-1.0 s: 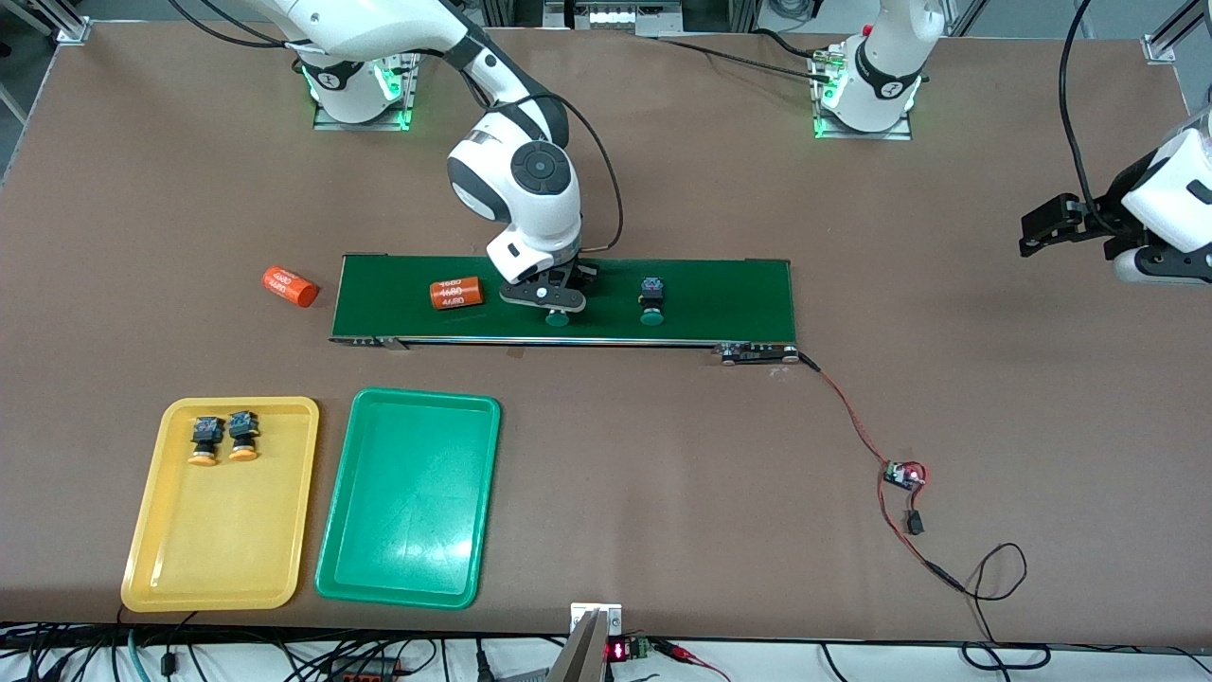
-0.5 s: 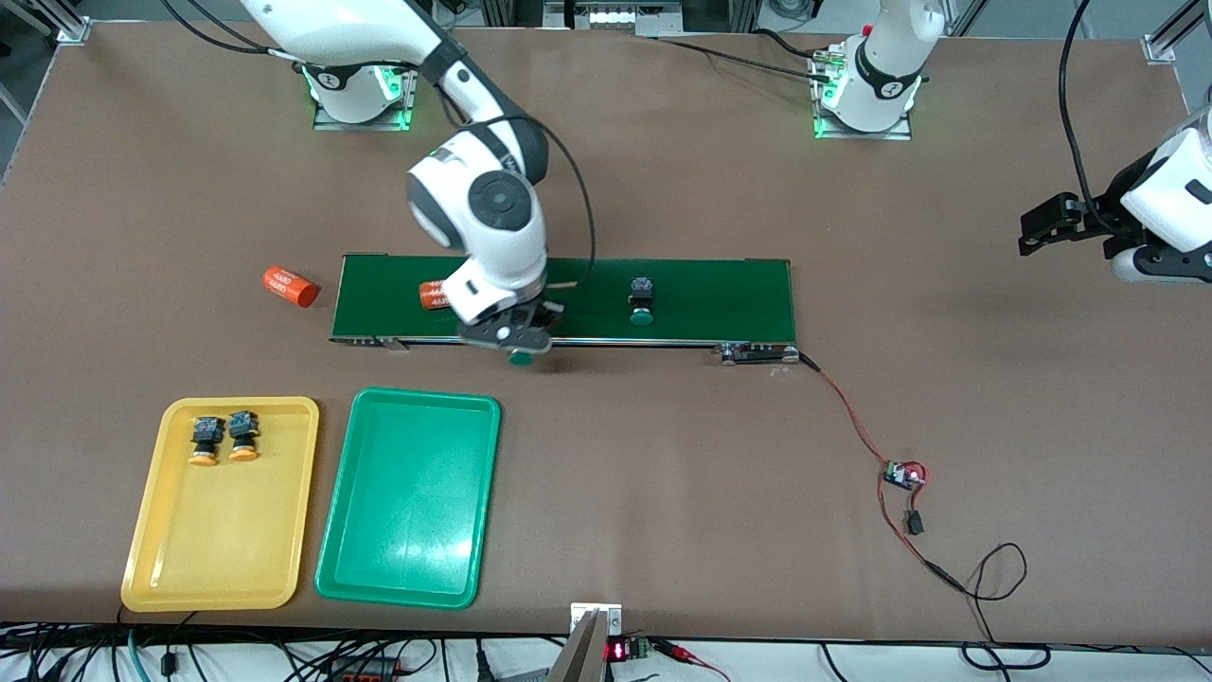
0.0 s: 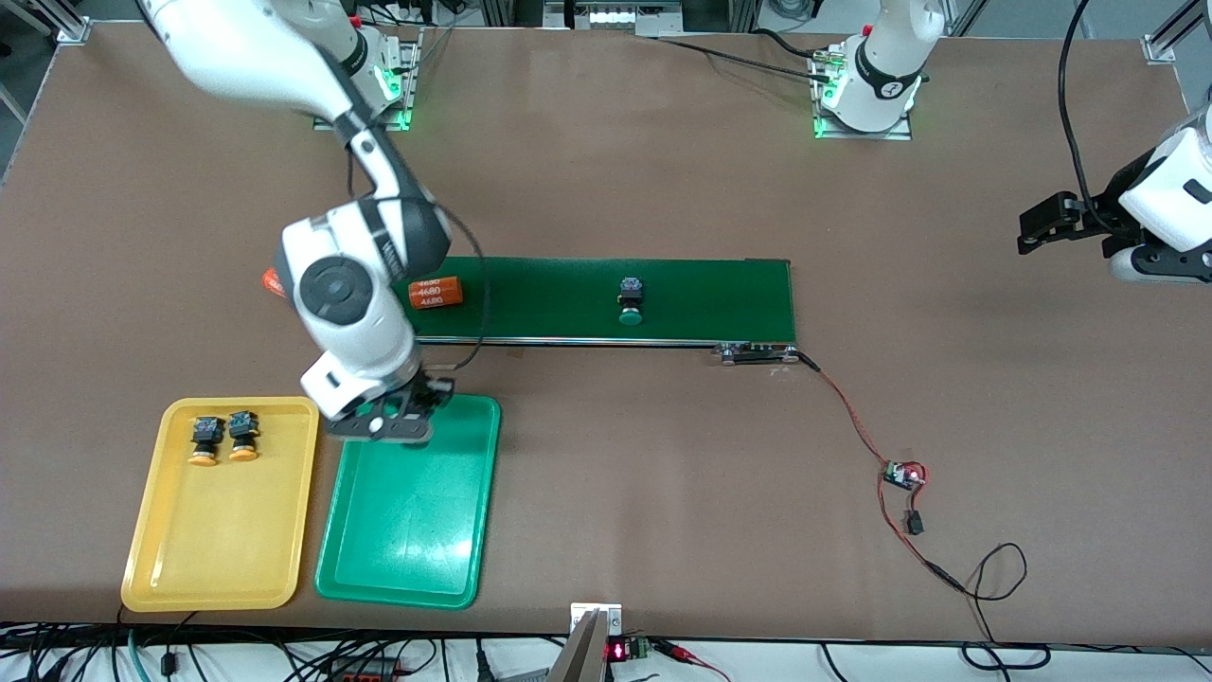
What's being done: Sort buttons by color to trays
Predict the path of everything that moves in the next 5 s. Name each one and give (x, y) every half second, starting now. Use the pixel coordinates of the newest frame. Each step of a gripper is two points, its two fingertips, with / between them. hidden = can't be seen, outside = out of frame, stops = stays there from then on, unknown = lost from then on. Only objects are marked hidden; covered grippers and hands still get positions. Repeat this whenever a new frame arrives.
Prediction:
green push button: (403, 424) (403, 450) (402, 475) (401, 493) stops
green push button: (631, 301) (620, 301) (609, 301) (599, 301) (590, 301) (578, 301) (567, 301) (556, 301) (545, 301) (536, 303) (526, 315)
orange cylinder with white print: (436, 294) (426, 293) (416, 292) (409, 292) (394, 292) (384, 293) (372, 293) (362, 292) (352, 290) (341, 288) (313, 298)
robot's left gripper: (1022, 247)/(1099, 251) (1022, 244)/(1100, 248) (1022, 243)/(1100, 246) (1021, 241)/(1099, 244) (1022, 240)/(1100, 244) (1024, 240)/(1102, 243) (1024, 237)/(1102, 241) (1027, 234)/(1106, 237) (1033, 223)/(1113, 226) (1035, 220)/(1115, 226) (1043, 221)/(1123, 227)
robot's right gripper: (403, 407)/(429, 409) (379, 461)/(403, 462) (380, 479)/(407, 479) (367, 480)/(420, 476) (383, 425)/(439, 426) (438, 334)/(494, 340) (489, 298)/(543, 303) (508, 295)/(560, 298) (516, 296)/(566, 298) (519, 294)/(556, 296) (521, 304)/(543, 305)

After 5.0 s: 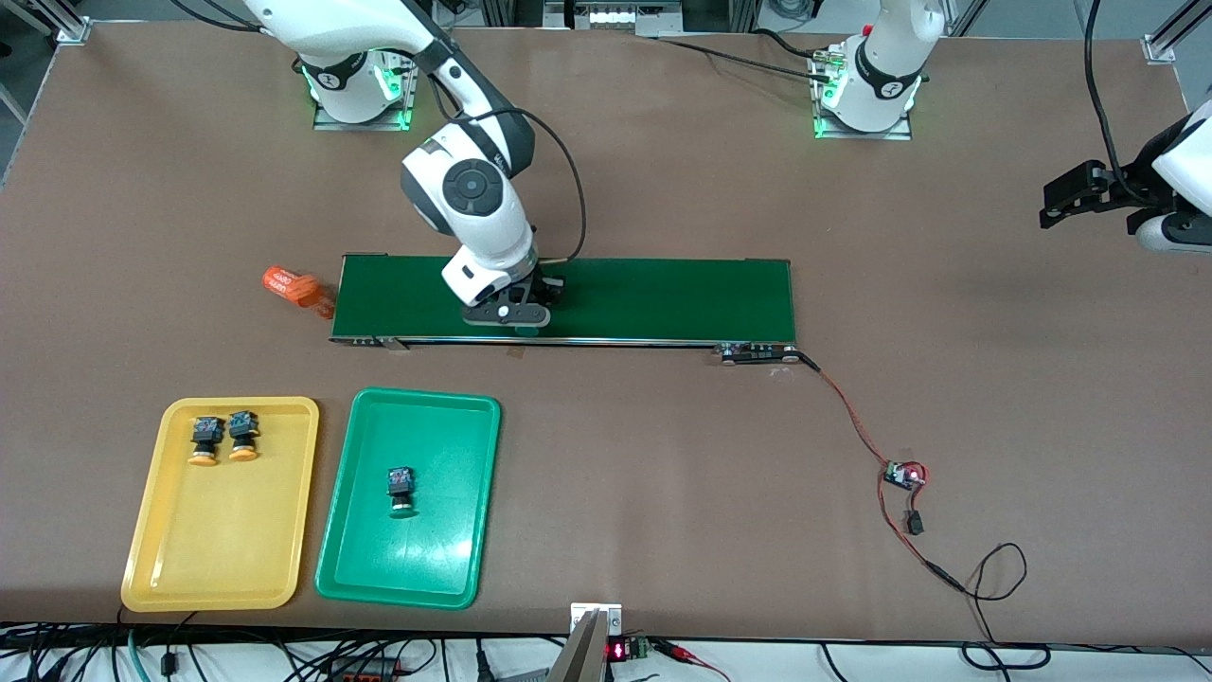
green push button: (525, 316) (459, 395) (455, 440) (454, 475) stops
orange cylinder with white print: (311, 299) (292, 341) (295, 360) (297, 375) hidden hidden hidden hidden (299, 379) stops
robot's right gripper: (520, 308)/(542, 309) (463, 389)/(487, 389) (451, 448)/(473, 449) (432, 467)/(464, 468) (397, 461)/(450, 463) (279, 374)/(344, 378) (156, 275)/(228, 284) (126, 218)/(199, 219) (121, 205)/(195, 208) stops

